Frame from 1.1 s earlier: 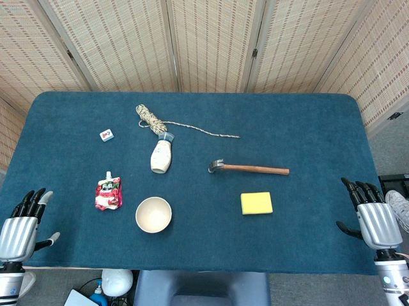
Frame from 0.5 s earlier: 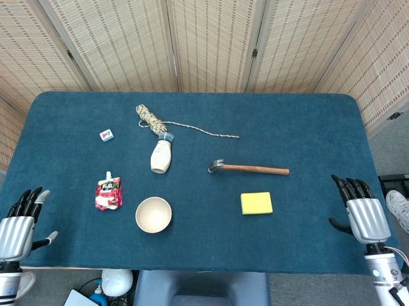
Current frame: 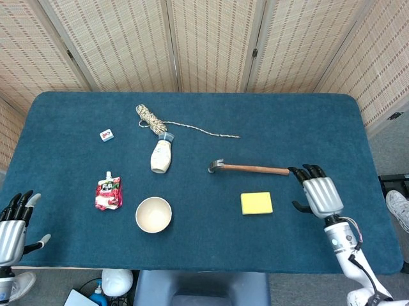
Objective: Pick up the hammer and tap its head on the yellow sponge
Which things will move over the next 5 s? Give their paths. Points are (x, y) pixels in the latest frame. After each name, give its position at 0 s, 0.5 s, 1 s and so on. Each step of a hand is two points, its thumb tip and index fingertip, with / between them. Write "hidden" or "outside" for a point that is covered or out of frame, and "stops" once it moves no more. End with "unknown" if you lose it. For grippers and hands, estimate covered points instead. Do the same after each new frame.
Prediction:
wooden-handled claw hammer: (247, 168) (247, 168) (247, 168) (247, 168) (247, 168) (247, 168) (247, 168) (247, 168) (249, 166) (254, 165) (265, 170)
left robot hand: (50, 235)/(40, 194) (46, 236)/(35, 196) (44, 238)/(35, 197) (43, 239)/(34, 200) (43, 240)/(34, 200) (42, 240)/(33, 200) (42, 240)/(33, 201) (42, 240)/(33, 201) (42, 241)/(33, 202) (44, 241)/(35, 202) (47, 240)/(38, 201)
right robot hand: (293, 202)/(289, 168) (263, 182)/(256, 159) (243, 174)/(235, 154) (234, 173)/(227, 159) (235, 172)/(228, 162) (235, 171)/(230, 163) (235, 171)/(230, 163) (233, 171)/(229, 163) (234, 170)/(230, 163) (238, 169)/(234, 162) (246, 173)/(242, 167)

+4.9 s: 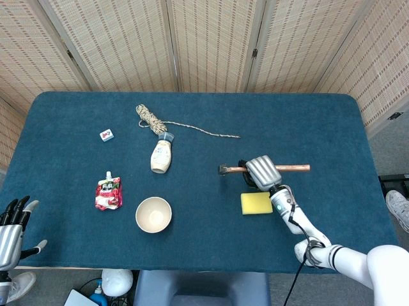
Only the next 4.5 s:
wooden-handled claw hammer: (263, 168) (274, 178) (290, 190) (301, 196) (300, 196) (299, 199) (298, 192) (280, 176) (254, 170) (253, 177)
left robot hand: (46, 240)/(38, 201) (49, 240)/(41, 200) (52, 238)/(46, 200) (55, 239)/(50, 200) (54, 240)/(49, 201) (54, 241)/(50, 202) (54, 241)/(50, 201) (57, 238)/(53, 200) (52, 240)/(47, 201) (57, 235)/(51, 196)
right robot hand: (243, 171)/(240, 166) (254, 180)/(250, 174) (270, 193)/(265, 186) (280, 199)/(275, 191) (280, 198)/(274, 190) (279, 202)/(274, 195) (279, 194)/(273, 187) (262, 177)/(258, 170) (240, 179)/(233, 155) (277, 181)/(272, 154)

